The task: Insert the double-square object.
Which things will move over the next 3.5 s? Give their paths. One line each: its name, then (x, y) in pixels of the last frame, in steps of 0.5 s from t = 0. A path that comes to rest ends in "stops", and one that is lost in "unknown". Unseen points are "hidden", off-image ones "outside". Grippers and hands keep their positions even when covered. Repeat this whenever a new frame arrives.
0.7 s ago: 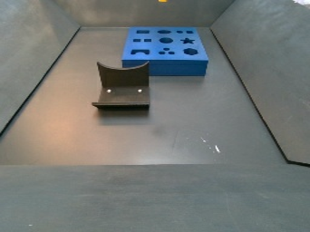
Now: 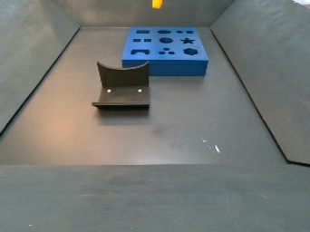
yellow double-square peg: (157, 3) (153, 8) (150, 13) (146, 15) (143, 16) (140, 17) (141, 18) (142, 19)

